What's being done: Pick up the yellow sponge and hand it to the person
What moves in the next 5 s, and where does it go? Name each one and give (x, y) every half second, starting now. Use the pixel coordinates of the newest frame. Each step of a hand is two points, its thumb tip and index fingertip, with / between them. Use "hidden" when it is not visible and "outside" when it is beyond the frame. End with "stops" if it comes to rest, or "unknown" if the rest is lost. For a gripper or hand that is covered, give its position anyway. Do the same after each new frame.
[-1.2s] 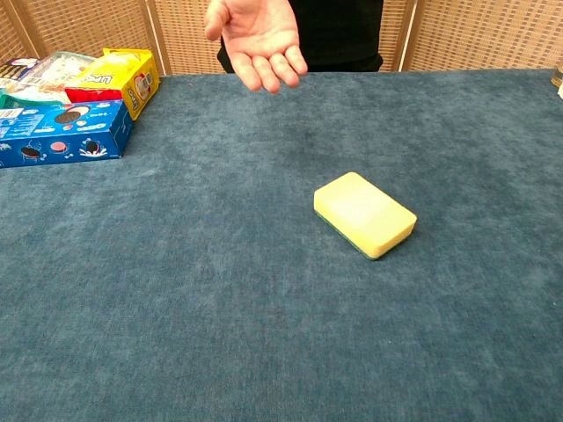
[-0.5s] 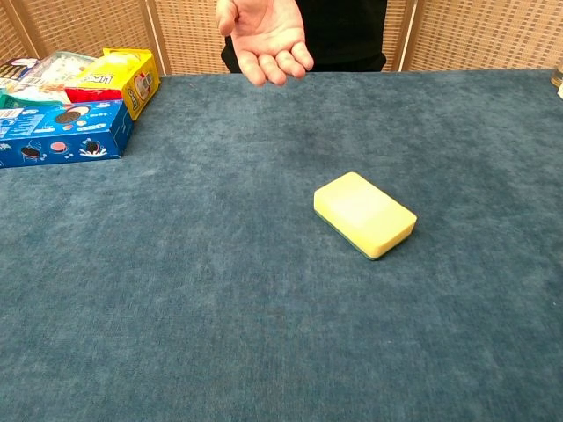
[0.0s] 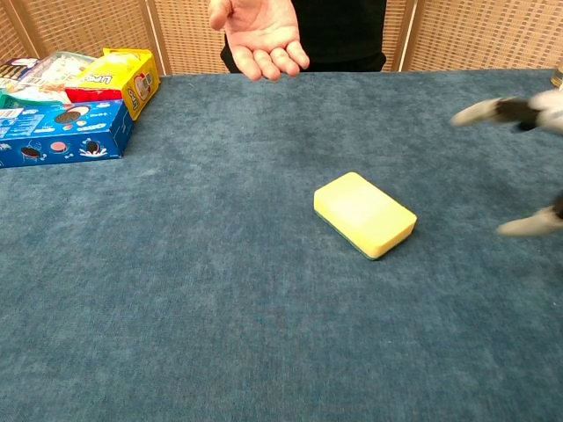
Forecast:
yellow sponge: (365, 215) (365, 215) (365, 215) (365, 215) (365, 215) (367, 219) (389, 195) (443, 81) (423, 1) (353, 2) (320, 5)
human hand on the left: (216, 26)/(254, 77) (214, 28)/(256, 78) (215, 30)/(261, 79) (216, 32)/(265, 82) (216, 31)/(266, 80) (202, 32)/(262, 82) (196, 36)/(262, 85) (198, 38)/(268, 86) (215, 35)/(287, 82) (230, 25)/(306, 67) (230, 13)/(311, 48)
right robot hand: (499, 230)/(453, 121) (400, 248)/(362, 147) (363, 252)/(337, 158) (345, 251)/(325, 163) (345, 244)/(329, 160) (348, 241)/(332, 167) (368, 211)/(351, 150) (416, 92)/(394, 52) outside outside (294, 3)/(286, 0)

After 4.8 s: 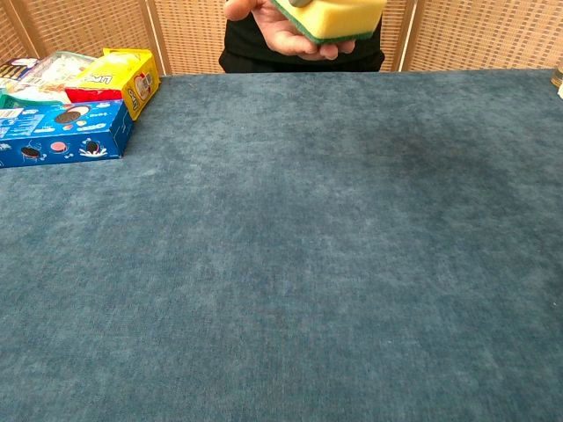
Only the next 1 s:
yellow sponge: (325, 5) (310, 4) (303, 7)
human hand on the left: (231, 13)/(312, 49) (227, 14)/(307, 45) (219, 12)/(299, 47)

